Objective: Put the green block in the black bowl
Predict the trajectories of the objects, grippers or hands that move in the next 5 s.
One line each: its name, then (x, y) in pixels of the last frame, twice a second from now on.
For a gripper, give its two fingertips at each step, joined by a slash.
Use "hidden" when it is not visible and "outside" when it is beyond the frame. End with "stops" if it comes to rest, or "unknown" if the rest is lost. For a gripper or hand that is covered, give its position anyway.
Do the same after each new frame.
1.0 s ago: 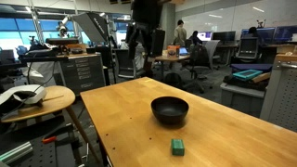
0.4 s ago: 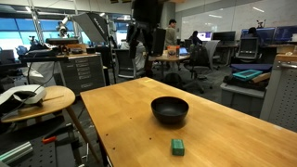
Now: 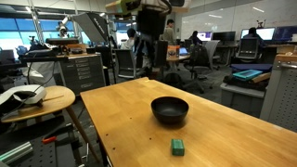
green block: (178, 147) (178, 147) (178, 147) (178, 147) (178, 147) (178, 147) (178, 147) (176, 147) (178, 134) (177, 108) (165, 103)
gripper: (153, 80)/(140, 69) (165, 92)/(156, 80) (166, 111)/(161, 96) (168, 124)/(165, 108) (171, 144)/(168, 125) (175, 158)/(171, 137) (181, 154)/(178, 140) (180, 151)/(178, 141) (182, 140)/(179, 131) (184, 108)/(179, 102) (167, 100)/(162, 96)

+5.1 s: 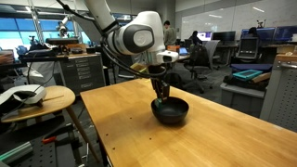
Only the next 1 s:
green block: (161, 103) (167, 112) (169, 113)
gripper: (164, 104)/(160, 100) (170, 115)/(165, 111) (179, 114)/(169, 106)

